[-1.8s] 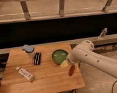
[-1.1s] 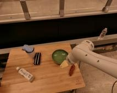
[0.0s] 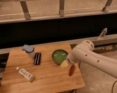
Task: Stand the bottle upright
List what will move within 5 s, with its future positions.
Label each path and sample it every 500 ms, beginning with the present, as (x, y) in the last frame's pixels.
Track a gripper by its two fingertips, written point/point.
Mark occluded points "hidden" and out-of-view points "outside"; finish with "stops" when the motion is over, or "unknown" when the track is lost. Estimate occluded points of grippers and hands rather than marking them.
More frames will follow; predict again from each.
robot's right gripper: (61, 67)/(72, 58) (61, 67)/(71, 58) (52, 64)/(63, 55) (39, 65)/(49, 55) (39, 65)/(49, 55) (34, 64)/(43, 53) (17, 65)/(26, 53) (12, 67)/(21, 54) (7, 71)/(16, 58) (6, 73)/(16, 61) (9, 75)/(19, 63)

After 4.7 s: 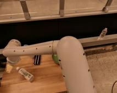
white labeled plastic bottle: (25, 75) (25, 75) (25, 75) (25, 75) (25, 75) (25, 75) (25, 75) (25, 75) (25, 75) (25, 75) (25, 72)
robot's right gripper: (8, 74)/(17, 62) (9, 75)/(20, 63) (9, 75)/(20, 64) (11, 76)/(21, 65) (12, 77)/(22, 67) (13, 78)/(23, 68) (13, 78)/(23, 68) (12, 79)/(22, 69) (14, 77)/(19, 71) (16, 74)/(17, 74) (16, 69)/(16, 68)

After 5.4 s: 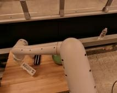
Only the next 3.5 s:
white labeled plastic bottle: (27, 68) (26, 66) (24, 64) (23, 61) (21, 60) (21, 60) (21, 60) (22, 61)
robot's right gripper: (16, 64)/(17, 64) (17, 61)/(17, 60) (14, 58)/(15, 57) (14, 54)/(14, 54) (13, 54)/(13, 54) (12, 55)/(13, 54) (10, 59)/(15, 51) (10, 61)/(16, 49)

